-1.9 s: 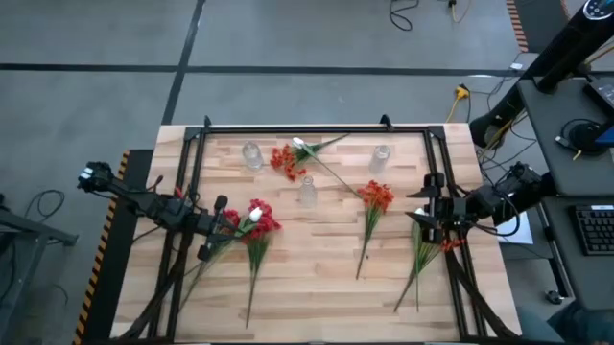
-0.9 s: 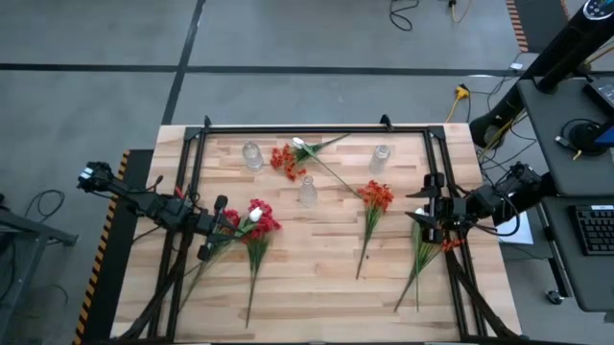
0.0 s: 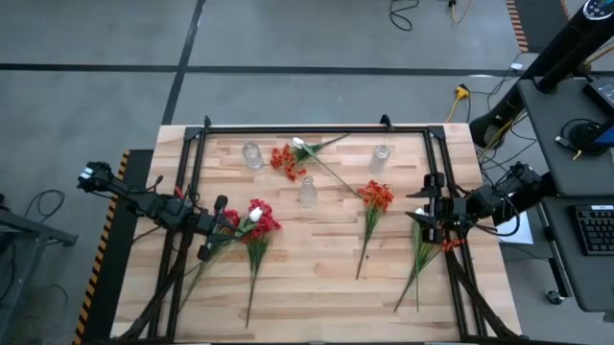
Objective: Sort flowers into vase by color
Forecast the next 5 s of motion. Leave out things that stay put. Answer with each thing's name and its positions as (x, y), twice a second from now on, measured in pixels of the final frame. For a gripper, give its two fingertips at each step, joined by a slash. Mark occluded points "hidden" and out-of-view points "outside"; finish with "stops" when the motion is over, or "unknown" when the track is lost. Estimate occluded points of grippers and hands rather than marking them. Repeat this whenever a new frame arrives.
robot's left gripper: (243, 234)/(241, 238) (243, 234)/(241, 238) (243, 234)/(241, 238) (243, 234)/(241, 238) (233, 222)/(231, 226) (222, 211)/(220, 215) (237, 204)/(236, 207) (245, 206)/(246, 209) (247, 211)/(249, 215) (249, 206)/(249, 210) (247, 189)/(248, 193)
robot's right gripper: (399, 216)/(400, 203) (399, 216)/(400, 203) (399, 216)/(400, 203) (399, 216)/(400, 203) (399, 216)/(400, 203) (400, 216)/(400, 202) (398, 193)/(399, 181) (385, 190)/(389, 182) (378, 196)/(381, 187) (369, 191)/(375, 187) (366, 213)/(376, 210)

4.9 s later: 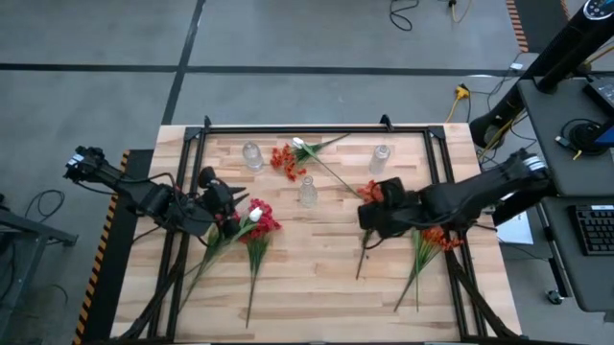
orange flower bunch: (373, 213) (373, 213) (373, 213) (373, 213) (373, 213) (373, 213) (372, 214) (371, 212) (370, 207) (359, 210) (355, 217)
robot's left gripper: (247, 189)/(248, 193) (247, 189)/(248, 193) (247, 189)/(248, 193) (247, 189)/(249, 193) (247, 189)/(249, 193) (247, 189)/(249, 193) (247, 189)/(249, 193) (248, 189)/(249, 193) (252, 194)/(254, 197) (266, 198)/(267, 202) (271, 199)/(273, 202)
robot's right gripper: (365, 208)/(375, 205) (370, 216)/(381, 214) (373, 214)/(383, 211) (373, 212)/(375, 212) (368, 215)/(379, 213) (363, 220)/(379, 217) (365, 221)/(376, 219) (370, 219)/(370, 219) (371, 211)/(371, 211) (357, 222)/(357, 221) (350, 227)/(351, 227)

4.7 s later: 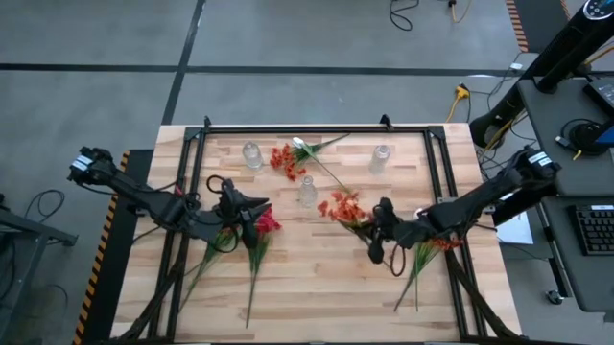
orange flower bunch: (356, 217) (354, 218) (347, 201) (331, 166) (315, 138) (313, 133) (309, 135) (305, 140) (302, 149) (303, 156) (309, 154)
robot's left gripper: (269, 201)/(271, 204) (271, 199)/(273, 203) (272, 201)/(273, 206) (259, 203)/(260, 208) (264, 214)/(264, 218) (258, 206)/(258, 211) stops
robot's right gripper: (352, 227)/(352, 227) (351, 228)/(351, 227) (340, 215)/(340, 214) (324, 170)/(324, 170) (308, 145)/(308, 145) (310, 143)/(310, 142) (305, 147)/(305, 146) (303, 150)/(303, 150) (302, 153)/(302, 152) (302, 162)/(304, 152) (312, 168)/(316, 153)

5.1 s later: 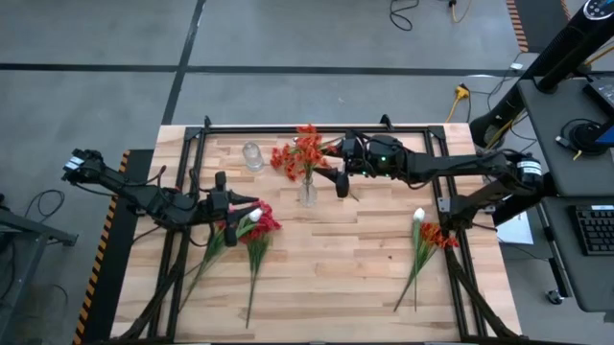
white tulip: (237, 233) (237, 233) (237, 233) (237, 233) (237, 233) (237, 233) (237, 233) (237, 233) (241, 228) (250, 217) (260, 209)
robot's left gripper: (259, 200)/(260, 204) (259, 199)/(260, 204) (259, 200)/(260, 204) (250, 210)/(251, 213) (240, 236)/(243, 239) (231, 235)/(237, 241) (231, 238)/(236, 243) (231, 238)/(236, 243) (233, 240)/(234, 240) (237, 235)/(237, 235) (264, 217)/(264, 217)
robot's right gripper: (314, 168)/(318, 153) (324, 166)/(328, 151) (329, 153)/(335, 137) (351, 161)/(358, 148) (364, 172)/(371, 160) (363, 174)/(371, 161) (363, 174)/(370, 161) (362, 174)/(369, 161) (362, 173)/(369, 161) (362, 175)/(369, 163) (359, 180)/(366, 166)

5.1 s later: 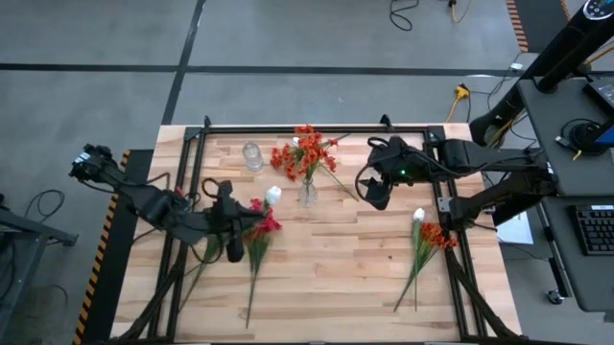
white tulip: (264, 210) (255, 178) (252, 153) (247, 131) (242, 110) (242, 113) (243, 113) (254, 134) stops
robot's left gripper: (266, 214)/(266, 214) (261, 176)/(261, 176) (252, 144)/(252, 144) (242, 113)/(242, 113) (245, 117)/(245, 117) (246, 120)/(246, 120) (245, 117)/(246, 119) (241, 125)/(246, 131) (226, 141)/(232, 147) (238, 176)/(239, 183) (232, 192)/(235, 197)
robot's right gripper: (360, 182)/(366, 167) (350, 188)/(356, 174) (354, 191)/(360, 176) stops

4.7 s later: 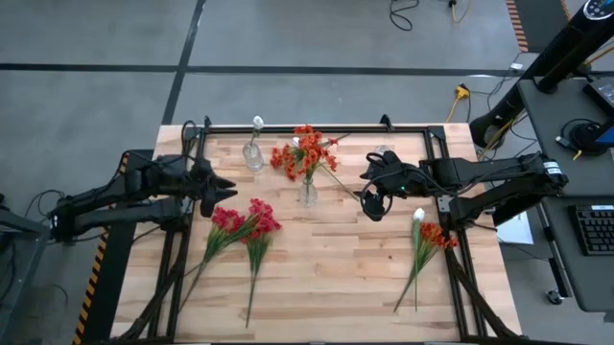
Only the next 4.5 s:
pink flower bunch: (245, 227) (245, 227) (245, 227) (245, 227) (245, 227) (245, 227) (244, 228) (248, 222) (257, 218) (262, 236)
robot's left gripper: (235, 186)/(237, 192) (240, 192)/(243, 197) (238, 233)/(240, 239) (231, 251)/(236, 257) (227, 243)/(233, 251) (225, 238)/(232, 247) (228, 243)/(229, 244) (229, 244)/(229, 244) (248, 238)/(248, 238) (272, 261)/(272, 261)
robot's right gripper: (354, 192)/(359, 178) (354, 192)/(359, 178) (354, 194)/(360, 181) (370, 205)/(377, 193) (366, 219)/(372, 207) (364, 222)/(370, 210) (364, 222)/(370, 210) (363, 222)/(369, 210) (358, 223)/(364, 209) (328, 249)/(328, 230)

